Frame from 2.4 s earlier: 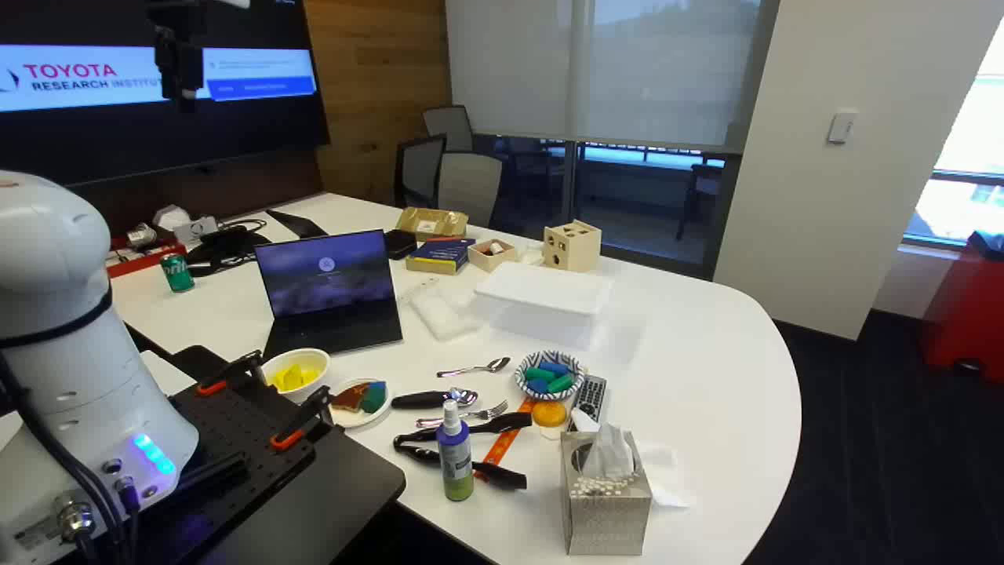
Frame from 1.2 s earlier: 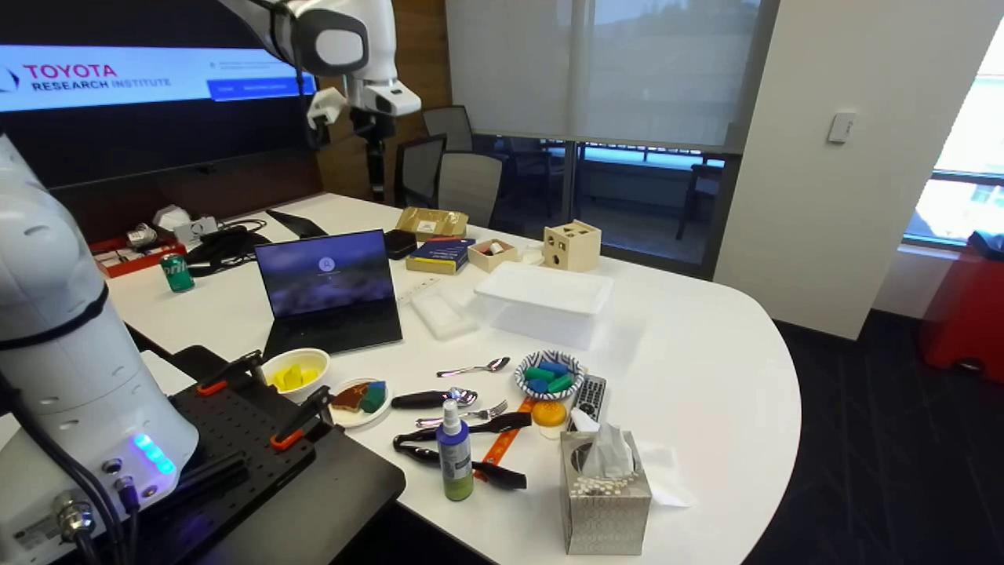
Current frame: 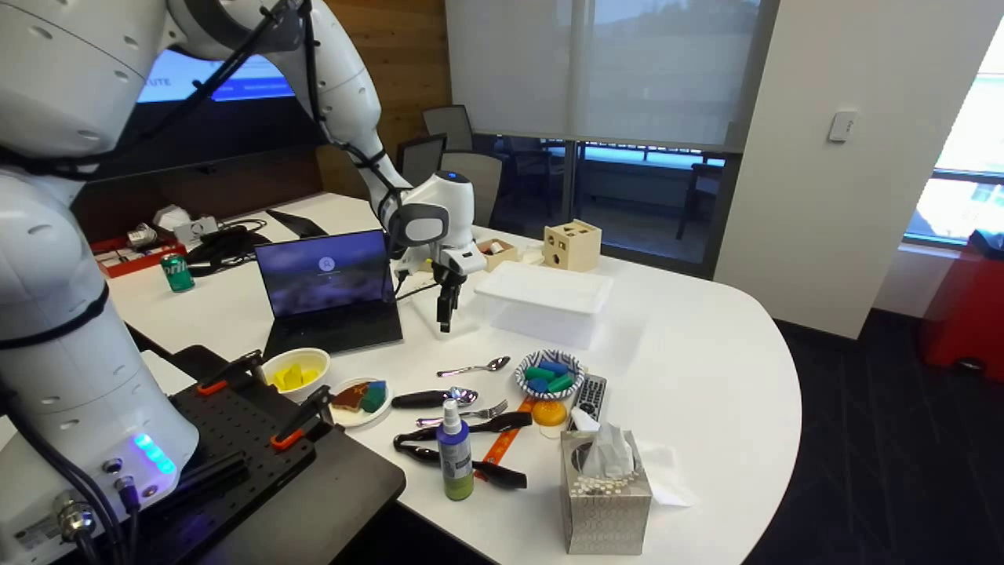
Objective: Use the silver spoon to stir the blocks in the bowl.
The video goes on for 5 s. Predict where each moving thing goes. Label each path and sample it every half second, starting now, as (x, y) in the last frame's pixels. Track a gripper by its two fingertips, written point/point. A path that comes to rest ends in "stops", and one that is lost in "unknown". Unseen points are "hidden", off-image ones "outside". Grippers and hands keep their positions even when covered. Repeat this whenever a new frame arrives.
silver spoon: (475, 369) (475, 369) (475, 369) (475, 366) (472, 353) (470, 340) (476, 335) (489, 335) (502, 336) (518, 349) hidden
gripper: (447, 330)/(454, 308) (458, 356)/(465, 335) (458, 373)/(464, 353) (459, 372)/(461, 363) (459, 369)/(460, 366) (451, 354)/(453, 351) (451, 308)/(453, 305) (459, 302)/(461, 298) (474, 322)/(476, 318) (485, 330)/(487, 326) (491, 345)/(494, 341)

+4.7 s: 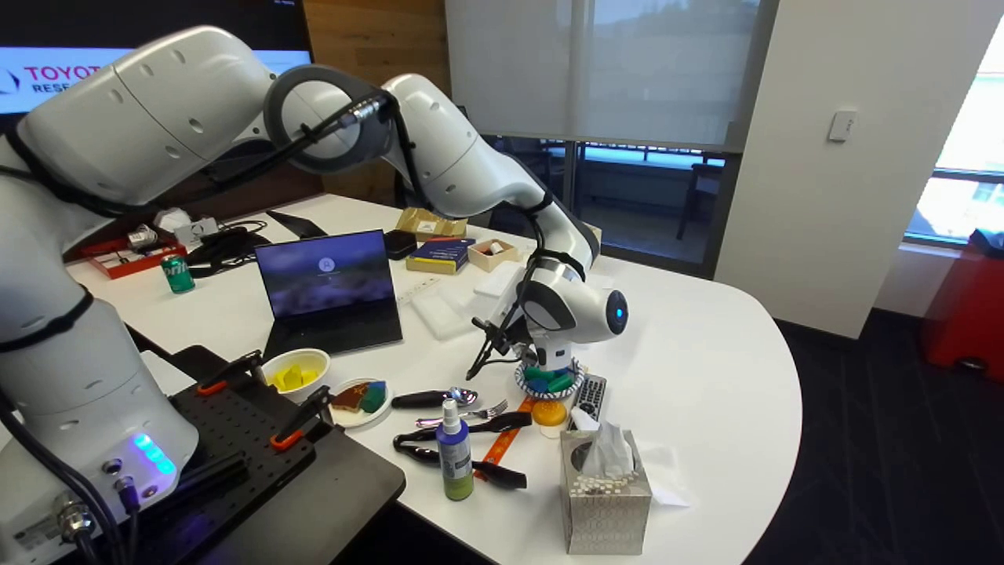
silver spoon: (525, 356) hidden (541, 367) (545, 361) (543, 367) hidden hidden (549, 374) (546, 369) hidden hidden
gripper: (489, 335)/(492, 331) (493, 354)/(496, 351) (514, 345)/(517, 341) (510, 310)/(513, 307) (495, 314)/(498, 310) (496, 327)/(500, 325) (506, 342)/(510, 339) (520, 328)/(524, 325) (514, 315)/(518, 312) (505, 329)/(509, 326) (511, 337)/(515, 334)

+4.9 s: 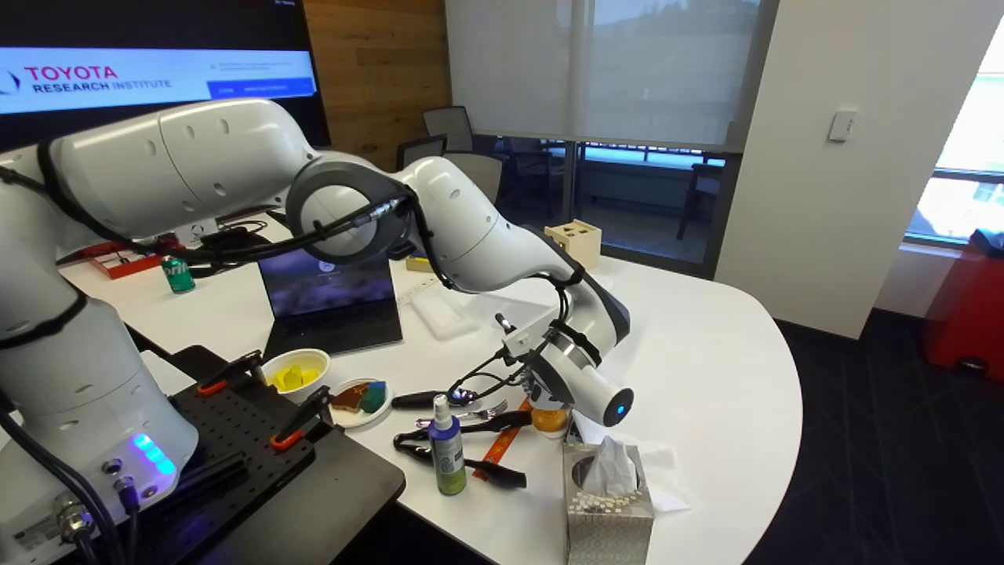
silver spoon: hidden hidden (554, 372) hidden hidden hidden (559, 375) (528, 350) (477, 328) (444, 348) (432, 367)
gripper: (508, 335)/(512, 332) (521, 344)/(525, 341) (535, 336)/(539, 333) (528, 323)/(532, 321) (517, 331)/(521, 329) (528, 344)/(533, 342) (539, 335)/(543, 332) (509, 307)/(513, 305) (468, 325)/(471, 322) (424, 346)/(427, 344) (417, 366)/(420, 364)

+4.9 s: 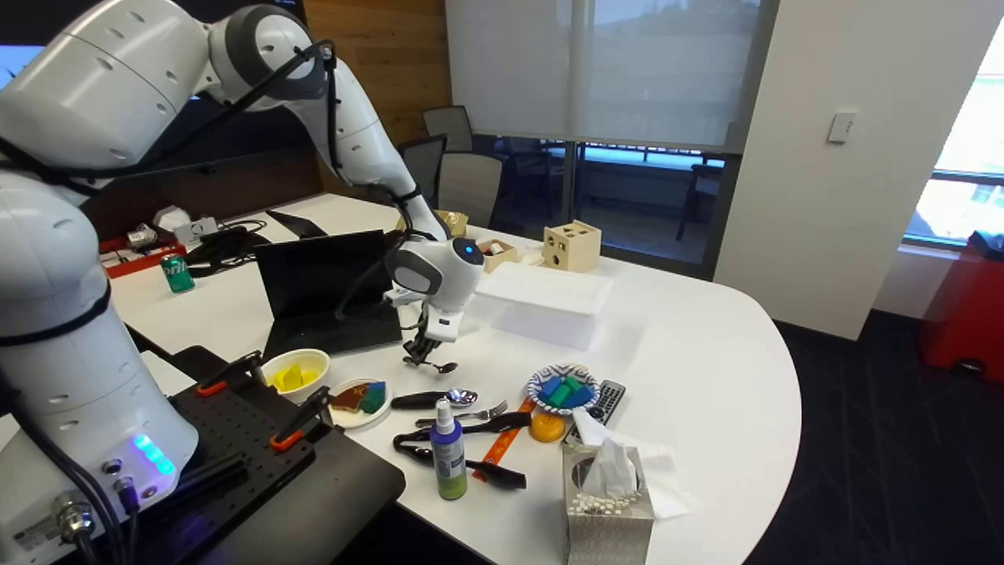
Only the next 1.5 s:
gripper: (418, 362)/(421, 360) (412, 374)/(421, 369) (406, 368)/(431, 354) (407, 326)/(435, 307)

